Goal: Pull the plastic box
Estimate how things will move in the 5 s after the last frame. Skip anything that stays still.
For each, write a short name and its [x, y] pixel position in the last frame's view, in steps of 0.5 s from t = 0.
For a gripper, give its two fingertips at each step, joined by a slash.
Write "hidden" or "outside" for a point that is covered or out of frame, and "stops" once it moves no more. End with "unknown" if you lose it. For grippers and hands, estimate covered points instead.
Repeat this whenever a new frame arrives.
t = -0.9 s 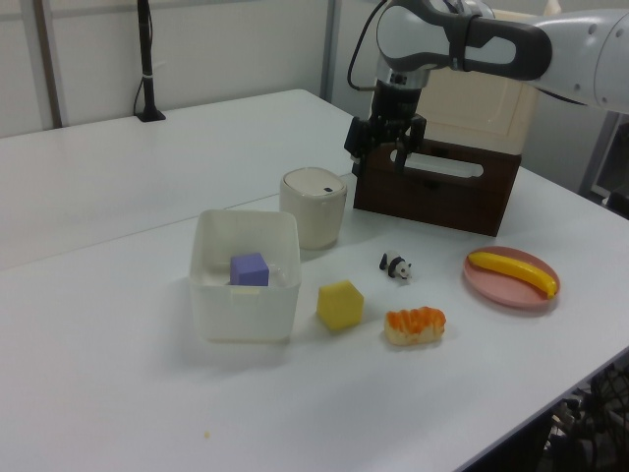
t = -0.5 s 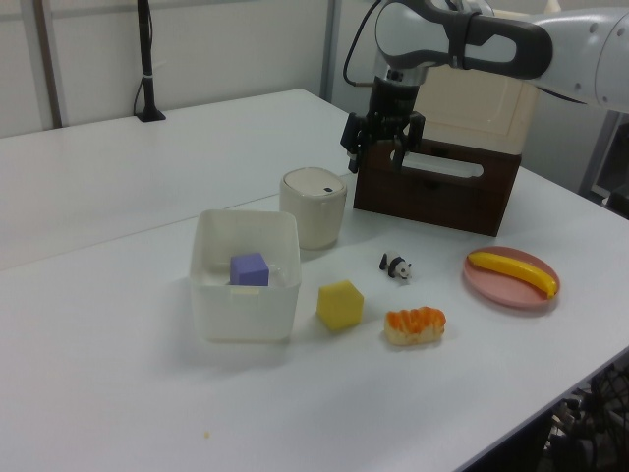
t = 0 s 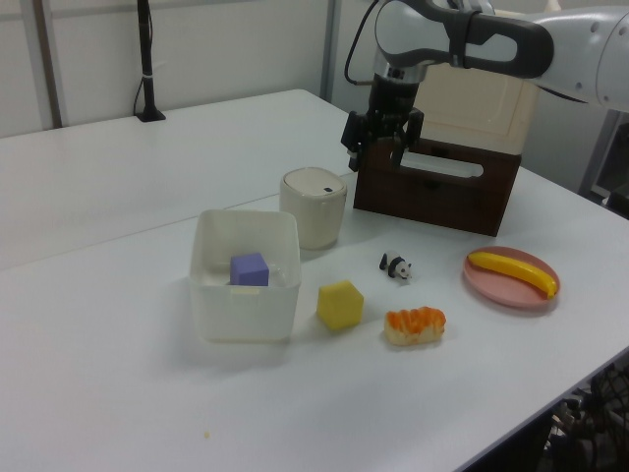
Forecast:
white plastic box: [246, 274] [246, 274] [246, 274] [246, 274] [246, 274] [246, 274] [246, 274] [252, 273] [259, 273] stops
purple cube: [250, 273] [250, 273] [250, 273] [250, 273] [250, 273] [250, 273] [250, 273] [259, 273] [269, 273] stops
gripper: [394, 165]/[355, 170] [389, 178]/[351, 184] [389, 198]/[354, 207] [367, 209]/[337, 219] [316, 214]/[297, 232] [278, 230]/[267, 254] [276, 249]/[266, 275] [299, 249]/[290, 272] [314, 238]/[304, 261] [331, 195]/[297, 209] [391, 168]/[354, 178]

